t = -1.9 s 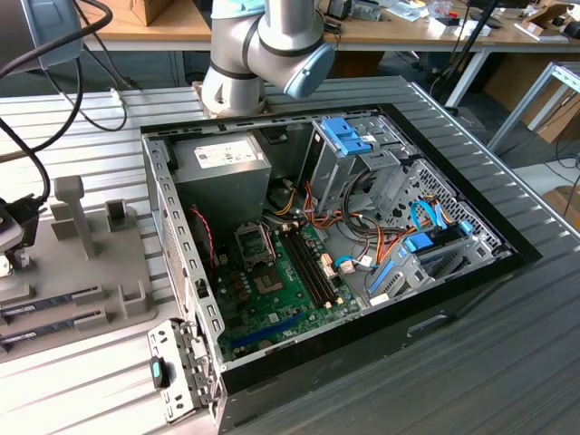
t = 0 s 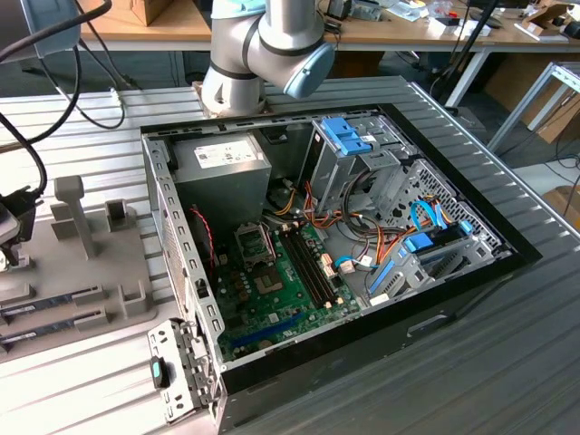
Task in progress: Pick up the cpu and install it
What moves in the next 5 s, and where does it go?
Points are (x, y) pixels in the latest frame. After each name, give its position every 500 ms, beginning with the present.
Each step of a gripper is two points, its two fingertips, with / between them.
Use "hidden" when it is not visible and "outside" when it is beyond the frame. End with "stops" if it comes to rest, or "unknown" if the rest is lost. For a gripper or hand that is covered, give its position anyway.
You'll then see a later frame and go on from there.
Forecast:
gripper: (13, 263)/outside (12, 262)/outside (11, 260)/outside (10, 259)/outside (8, 257)/outside (7, 255)/outside (6, 254)/outside (6, 253)/outside (5, 252)/outside stops

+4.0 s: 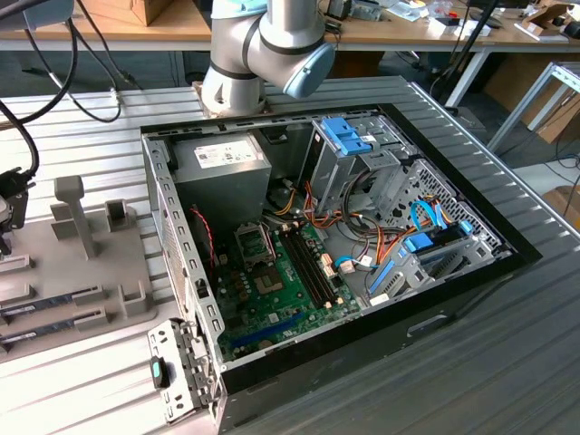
gripper: (5, 252)/outside (4, 250)/outside (2, 249)/outside (1, 247)/outside outside outside outside outside outside outside outside

